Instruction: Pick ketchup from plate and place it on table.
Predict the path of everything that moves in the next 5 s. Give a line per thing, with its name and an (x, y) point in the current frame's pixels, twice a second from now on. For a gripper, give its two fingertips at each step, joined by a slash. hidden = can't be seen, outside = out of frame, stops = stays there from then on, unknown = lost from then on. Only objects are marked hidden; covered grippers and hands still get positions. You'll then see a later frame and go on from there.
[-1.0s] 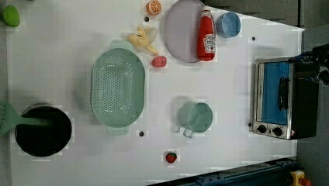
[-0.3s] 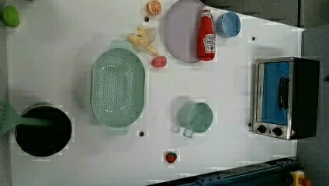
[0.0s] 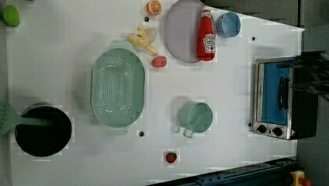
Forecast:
red ketchup bottle: (207, 36) (207, 36) (207, 36) (207, 36) (205, 33) (204, 30) (205, 29) (223, 29) (273, 29) (294, 52) (259, 88)
black robot gripper: (276, 66)/(293, 86) (223, 68)/(240, 79) (212, 59)/(229, 65) (206, 49)/(221, 54) (195, 45)/(209, 49) (192, 42)/(201, 44) (195, 39)/(200, 41) (211, 37)/(218, 39) (258, 37)/(265, 40) (278, 60)/(284, 61) (246, 94)/(252, 95)

